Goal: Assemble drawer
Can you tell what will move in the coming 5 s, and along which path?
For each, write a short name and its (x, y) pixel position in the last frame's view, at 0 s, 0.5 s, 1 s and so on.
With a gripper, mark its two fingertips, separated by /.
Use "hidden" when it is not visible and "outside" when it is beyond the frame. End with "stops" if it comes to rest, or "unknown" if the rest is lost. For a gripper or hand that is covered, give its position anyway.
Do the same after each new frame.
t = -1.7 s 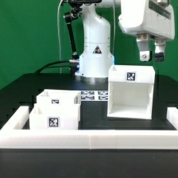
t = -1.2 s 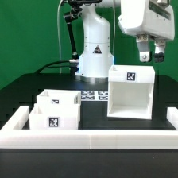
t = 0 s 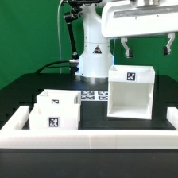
white drawer housing box: (131, 92) (131, 92) (131, 92) (131, 92) (131, 92) (129, 92) (129, 95) (134, 100) (135, 103) (136, 105) (140, 104)
gripper: (133, 56)/(163, 54) (136, 61)/(164, 59) (134, 67)/(160, 67) (138, 73)/(164, 72) (146, 74)/(156, 73) (150, 74)/(151, 74) (150, 75)/(151, 75) (157, 81)/(159, 80) (157, 82)/(159, 82) (161, 84)/(163, 84) (163, 85)/(165, 85)

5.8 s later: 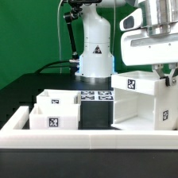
white drawer housing box: (146, 103) (152, 103) (158, 105) (162, 107) stops
gripper: (167, 85)/(169, 85) (166, 87)/(168, 87) (167, 89)/(168, 89) (171, 92)/(171, 92) (165, 89)/outside (160, 75)/outside (151, 73)/outside (144, 72)/outside (90, 79)/(122, 75) (85, 81)/(117, 78) (70, 94)/(99, 92)

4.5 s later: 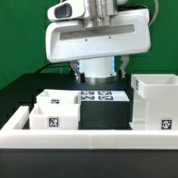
white drawer tray with knob: (55, 119) (55, 119) (55, 119) (55, 119) (55, 119) (55, 119) (56, 119) (63, 118) (70, 117) (81, 118) (92, 119)
gripper: (85, 81)/(117, 78) (70, 94)/(99, 92) (64, 102)/(92, 99) (62, 116)/(90, 114) (63, 121)/(91, 119) (73, 120)/(81, 120) (76, 120)/(78, 120) (84, 116)/(85, 116) (83, 116)/(85, 116) (84, 117)/(85, 116) (85, 117)/(85, 116)

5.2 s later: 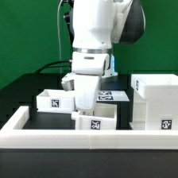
white drawer tray with knob: (96, 120) (104, 121) (112, 122) (117, 123) (118, 123) (117, 123) (113, 123) (108, 123) (115, 123) (123, 123) (123, 123)
gripper: (89, 117)/(89, 116) (93, 117)/(93, 117) (105, 118)/(105, 118) (105, 119)/(105, 119) (105, 120)/(105, 120) (106, 118)/(106, 117) (102, 119)/(102, 119) (98, 120)/(98, 119) (102, 120)/(102, 119) (109, 119)/(109, 119) (110, 119)/(110, 119)

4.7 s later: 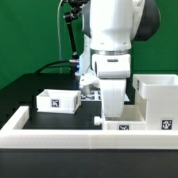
white drawer tray with knob: (123, 123) (123, 123) (123, 123) (129, 123) (135, 122) stops
gripper: (109, 119)/(109, 119) (110, 120)/(110, 119) (109, 121)/(109, 120) (113, 120)/(112, 120) (119, 120)/(119, 119) (121, 120)/(118, 113) (117, 107)/(114, 97) (101, 109)/(99, 98) (101, 121)/(100, 109) (112, 125)/(110, 113) (111, 126)/(110, 114)

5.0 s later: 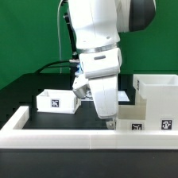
white drawer tray with knob: (135, 122) (135, 122) (148, 122) (154, 122) (157, 122) stops
gripper: (111, 126)/(110, 114) (112, 126)/(110, 113) (123, 127)/(119, 114) (132, 125)/(127, 113) (129, 125)/(122, 113) (94, 116)/(93, 106) (77, 95)/(80, 89) (74, 96)/(84, 90) (61, 93)/(81, 88) (59, 92)/(82, 89) (58, 92)/(82, 90)

